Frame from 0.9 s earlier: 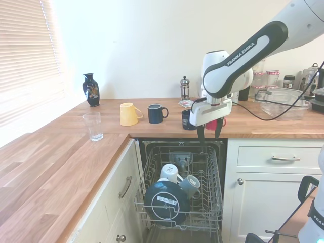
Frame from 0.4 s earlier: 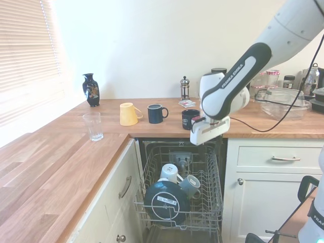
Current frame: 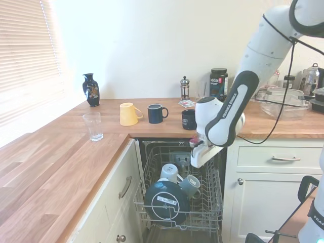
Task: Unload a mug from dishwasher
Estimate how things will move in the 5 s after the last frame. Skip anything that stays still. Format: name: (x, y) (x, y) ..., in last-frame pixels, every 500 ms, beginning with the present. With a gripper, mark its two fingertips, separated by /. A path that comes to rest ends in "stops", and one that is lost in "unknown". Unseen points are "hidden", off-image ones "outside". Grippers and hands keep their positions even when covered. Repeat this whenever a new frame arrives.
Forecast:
blue-gray mug: (190, 187) (190, 187) (190, 187) (189, 187) (188, 186) (187, 185) (187, 184) (187, 184) (187, 178) (188, 171) (180, 154)
gripper: (215, 170)/(205, 179) (210, 178)/(200, 189) (206, 191)/(198, 202) (201, 197)/(194, 207) (199, 195)/(191, 204) (195, 198)/(190, 203) (194, 199)/(193, 200) (194, 199)/(194, 200) (197, 189)/(196, 190) (199, 182)/(199, 183) (194, 170)/(193, 171)

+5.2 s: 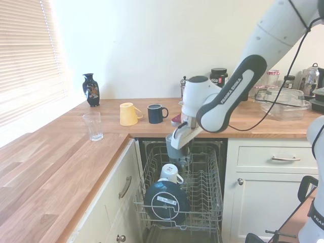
blue-gray mug: (176, 146) (167, 131) (164, 123) (164, 121) (165, 121) stops
gripper: (187, 157)/(186, 158) (176, 141)/(175, 141) (174, 131)/(172, 132) (173, 130)/(172, 130) (173, 130)/(172, 130) (174, 130)/(173, 130) (174, 132)/(173, 133) (173, 131)/(172, 131) (173, 131)/(172, 132) (175, 131)/(170, 133) (183, 123)/(172, 126)

